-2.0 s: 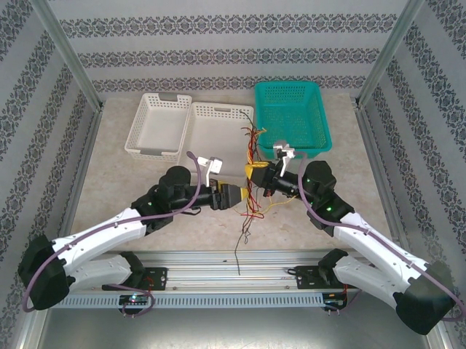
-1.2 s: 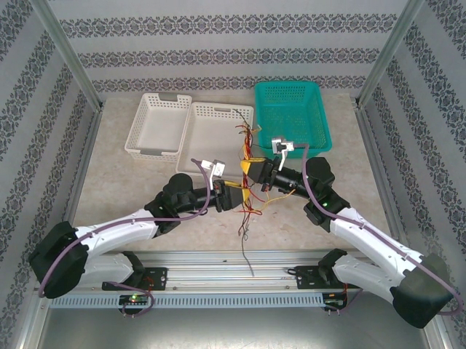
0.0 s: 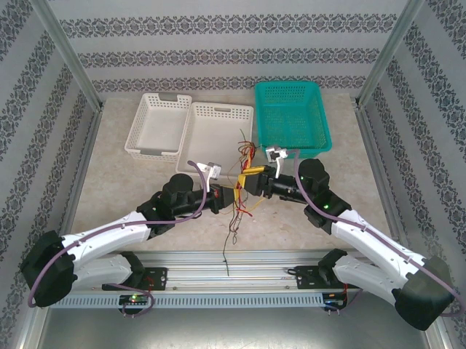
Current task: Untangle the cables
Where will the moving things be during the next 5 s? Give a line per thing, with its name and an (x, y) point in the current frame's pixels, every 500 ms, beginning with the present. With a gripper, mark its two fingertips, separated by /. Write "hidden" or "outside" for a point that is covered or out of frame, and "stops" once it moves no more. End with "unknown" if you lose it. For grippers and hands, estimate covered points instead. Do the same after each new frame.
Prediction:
tangled red, yellow and black cables: (242, 185) (240, 182) (237, 180) (246, 180) (262, 182) (257, 188) (248, 191) (246, 191) (242, 186) (237, 185) (223, 178)
red cable: (243, 176) (242, 173) (239, 173) (250, 175) (266, 178) (260, 183) (250, 185) (247, 185) (244, 181) (240, 179) (227, 171)
black cable: (240, 187) (239, 184) (238, 181) (251, 181) (264, 183) (255, 187) (245, 189) (243, 188) (239, 184) (237, 182) (227, 176)
robot's left gripper: (239, 191)/(239, 191) (237, 190)/(237, 190) (234, 188)/(234, 188) (221, 186)/(221, 186) (185, 185)/(185, 185) (193, 189)/(208, 195) (228, 189)/(239, 194) (232, 193)/(246, 198) (231, 187)/(243, 190) (235, 185)/(236, 186) (209, 190)/(210, 190)
robot's right gripper: (239, 176)/(244, 172) (235, 184)/(240, 181) (240, 183)/(241, 183) (260, 177)/(260, 176) (303, 167)/(303, 168) (272, 179)/(272, 178) (261, 176)/(262, 176) (256, 176)/(256, 175) (249, 181)/(249, 181) (255, 179)/(255, 179) (299, 164)/(299, 164)

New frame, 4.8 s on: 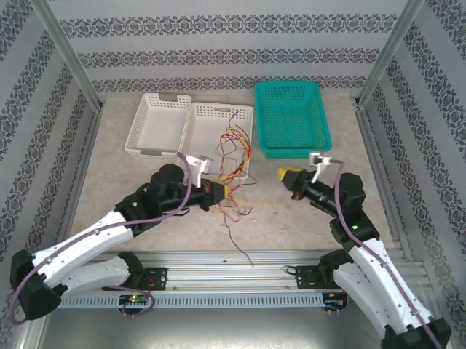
tangled red, yellow and black cables: (233, 173) (209, 186) (218, 183) (221, 182) (224, 182) (234, 184) (229, 187) (210, 186) (198, 179) (189, 176) (182, 172)
red cable: (237, 165) (212, 180) (221, 176) (225, 176) (228, 175) (240, 178) (248, 183) (230, 183) (220, 180) (206, 178) (198, 175)
black cable: (236, 172) (213, 182) (222, 178) (225, 178) (228, 176) (240, 182) (251, 183) (263, 178) (280, 174) (286, 174) (285, 166)
robot's left gripper: (228, 186)/(229, 187) (206, 195)/(207, 195) (218, 188)/(218, 188) (223, 192)/(223, 192) (222, 188)/(222, 189) (221, 189)/(222, 189) (193, 198)/(194, 199) (167, 194)/(167, 194) (146, 178)/(147, 179) (130, 174)/(131, 175) (115, 173)/(116, 173)
robot's right gripper: (279, 170)/(279, 170) (271, 175)/(275, 174) (232, 198)/(236, 193) (226, 188)/(229, 185) (234, 184)/(234, 184) (260, 176)/(260, 176) (297, 168)/(297, 168) (327, 171)/(327, 171) (353, 174)/(353, 174) (368, 175)/(368, 175) (371, 170)/(371, 170)

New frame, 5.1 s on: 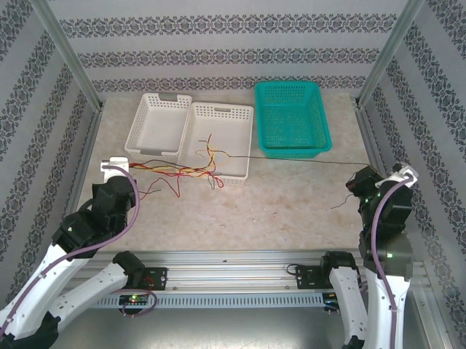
tangled red, yellow and black cables: (181, 171) (194, 165) (214, 176) (223, 174) (225, 174) (224, 170) (189, 164) (177, 161) (197, 173) (216, 182) (216, 182)
red cable: (197, 174) (208, 164) (228, 170) (239, 170) (242, 169) (267, 162) (310, 161) (335, 161) (309, 132) (291, 127) (290, 130)
black cable: (285, 164) (275, 155) (262, 171) (264, 168) (264, 167) (271, 172) (258, 185) (231, 193) (240, 194) (249, 200) (249, 200)
robot's left gripper: (118, 173)/(119, 173) (147, 171)/(148, 172) (183, 181)/(184, 181) (198, 179)/(199, 180) (201, 179)/(202, 180) (185, 175)/(186, 176) (164, 175)/(165, 175) (147, 177)/(148, 177) (170, 182)/(171, 183) (189, 187)/(190, 187) (191, 187)/(192, 187)
robot's right gripper: (368, 167)/(368, 167) (336, 156)/(336, 156) (284, 167)/(295, 169) (241, 184)/(252, 181) (240, 179)/(249, 177) (287, 164)/(288, 164) (332, 169)/(332, 169) (345, 169)/(346, 169) (325, 140)/(325, 140) (309, 113)/(315, 116) (283, 121)/(294, 125)

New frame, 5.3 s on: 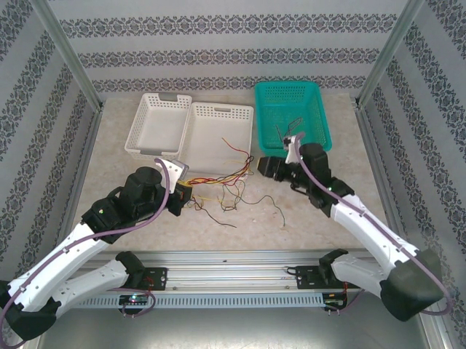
robot's left gripper: (191, 187)/(192, 187) (190, 185)/(191, 185) (196, 190)/(197, 190) (196, 188)/(197, 188) (196, 186)/(197, 187) (197, 188)/(198, 188) (198, 188)/(198, 188) (198, 190)/(198, 190) (197, 191)/(198, 191) (198, 189)/(198, 189) (201, 188)/(201, 188)
robot's right gripper: (258, 161)/(267, 162) (235, 190)/(243, 190) (234, 176)/(240, 175) (229, 178)/(235, 178) (235, 178)/(241, 177) (231, 170)/(235, 170) (226, 166)/(228, 166) (230, 159)/(230, 159) (236, 165)/(238, 166) (226, 175)/(229, 177) (236, 173)/(239, 174)

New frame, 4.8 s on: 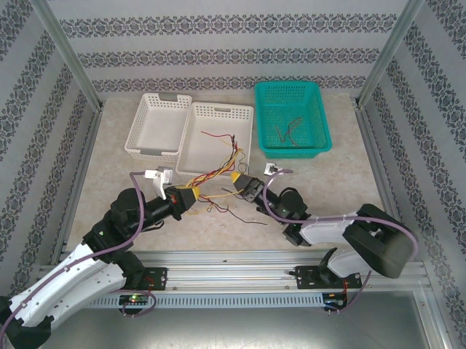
tangled red, yellow and black cables: (218, 175) (224, 173) (225, 175) (223, 175) (223, 177) (223, 179) (222, 181) (223, 185) (223, 189) (223, 192) (219, 195)
robot's left gripper: (198, 188)/(199, 188) (207, 185)/(207, 185) (210, 190)/(211, 190) (213, 190)/(213, 190) (216, 192)/(217, 192) (220, 194)/(220, 194) (220, 194)/(220, 194) (213, 202)/(213, 202) (211, 198)/(212, 199) (214, 202)/(215, 203) (209, 207)/(210, 208)
robot's right gripper: (233, 173)/(236, 174) (237, 170)/(240, 171) (241, 160)/(243, 161) (238, 153)/(240, 154) (237, 150)/(239, 150) (234, 147)/(235, 148) (232, 148)/(232, 148) (255, 146)/(255, 146) (241, 159)/(244, 162) (236, 163)/(238, 164) (251, 161)/(251, 161)

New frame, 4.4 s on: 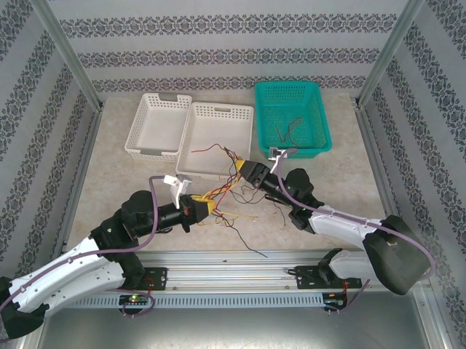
tangled red, yellow and black cables: (224, 192) (220, 195) (217, 197) (213, 200) (225, 203) (231, 201) (237, 198) (240, 197) stops
robot's left gripper: (214, 202)/(214, 202) (212, 206)/(212, 206) (196, 201)/(196, 201) (183, 199)/(184, 199) (199, 198)/(199, 198) (203, 200)/(203, 201) (204, 201)/(205, 202) (194, 205)/(197, 209) (191, 204)/(202, 214) (222, 170)/(239, 186) (250, 159)/(258, 166)
robot's right gripper: (237, 162)/(241, 165) (246, 161)/(246, 161) (270, 167)/(270, 167) (282, 168)/(282, 168) (239, 177)/(247, 176) (243, 169)/(243, 169) (262, 168)/(262, 168) (298, 154)/(298, 154) (292, 145)/(292, 145) (266, 144)/(266, 144) (256, 150)/(256, 150)

